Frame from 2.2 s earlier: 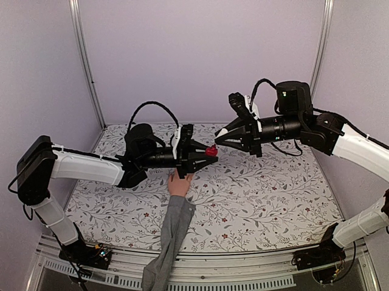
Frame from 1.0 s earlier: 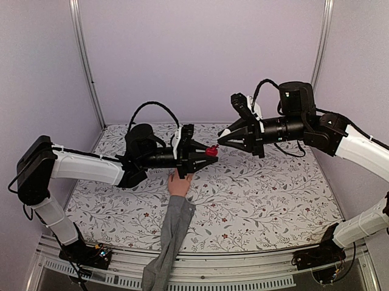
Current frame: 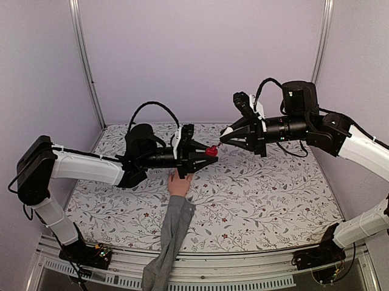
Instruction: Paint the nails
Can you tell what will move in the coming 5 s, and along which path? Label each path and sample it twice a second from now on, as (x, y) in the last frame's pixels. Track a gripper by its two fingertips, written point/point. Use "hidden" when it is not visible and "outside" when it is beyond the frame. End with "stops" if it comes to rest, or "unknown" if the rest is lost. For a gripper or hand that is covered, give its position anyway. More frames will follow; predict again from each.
red nail polish bottle: (211, 151) (212, 152) (213, 153) (213, 153) (213, 153) (213, 153) (212, 153) (184, 138) (157, 123) (149, 123) (147, 125)
white-capped nail polish brush: (226, 133) (225, 133) (225, 133) (225, 133) (225, 134) (226, 134) (228, 129) (222, 137) (216, 145) (208, 157) (204, 158)
robot's left gripper: (216, 152)/(217, 158) (216, 153)/(217, 159) (218, 155)/(218, 160) (218, 155)/(218, 161) (218, 155)/(218, 161) (218, 155)/(218, 161) (216, 154)/(217, 159) (182, 133)/(185, 137) (159, 124)/(162, 126) (152, 126)/(155, 127) (149, 128)/(153, 128)
robot's right gripper: (221, 139)/(221, 135) (221, 139)/(221, 135) (220, 139)/(220, 136) (220, 138)/(220, 134) (220, 141)/(221, 138) (221, 139)/(221, 136) (224, 132)/(225, 128) (230, 123)/(231, 121) (214, 146)/(215, 144) (206, 159)/(207, 158) (203, 159)/(204, 158)

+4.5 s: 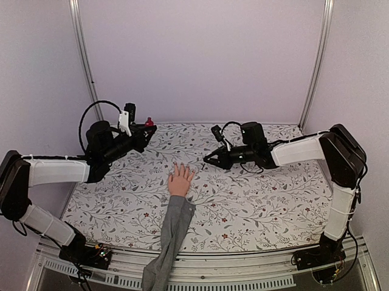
white-capped nail polish brush: (207, 158) (204, 158) (203, 157) (202, 158) (201, 160) (199, 158) (198, 157) (197, 156) (197, 156) (198, 158) (198, 159)
robot's right gripper: (206, 159)/(207, 158) (203, 158)/(204, 157) (201, 158)/(202, 157) (200, 163)/(201, 162) (198, 160)/(199, 159) stops

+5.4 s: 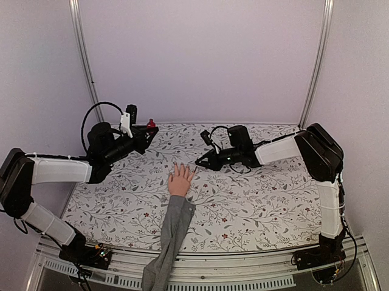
robot's right gripper: (197, 162)/(198, 161) (197, 161)/(198, 160) (197, 160)/(198, 159) (199, 159)/(200, 158) (201, 158)/(202, 157) (198, 154)/(199, 153) (197, 160)/(198, 159) stops

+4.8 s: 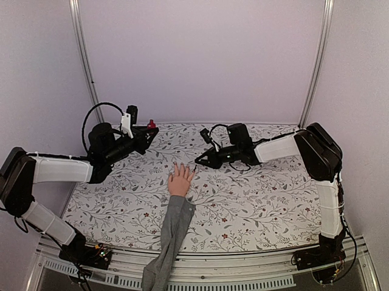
white-capped nail polish brush: (198, 159) (198, 160) (198, 161) (198, 161) (199, 160) (201, 158) (202, 151) (199, 155) (198, 159) stops
robot's right gripper: (197, 161)/(198, 160) (196, 161)/(198, 160) (196, 162)/(197, 161) (197, 161)/(198, 160) (197, 161)/(198, 159) (200, 159)/(202, 157) (200, 149)/(202, 147) (196, 158)/(196, 156) (197, 163)/(198, 161) stops

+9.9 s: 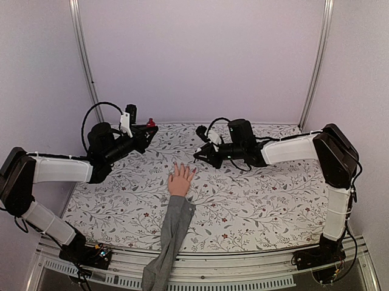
white-capped nail polish brush: (198, 153) (197, 161) (199, 162) (202, 162) (202, 158) (199, 152) (199, 148) (201, 156) (198, 160) (197, 164) (196, 163)
robot's right gripper: (195, 155)/(196, 153) (194, 163)/(195, 161) (194, 163)/(195, 161) (200, 167)/(201, 165) (202, 159)/(202, 156) (198, 154)/(199, 152) (198, 145)/(200, 144) (200, 161)/(202, 160) (196, 161)/(198, 160) (195, 166)/(197, 164) (194, 164)/(196, 163)

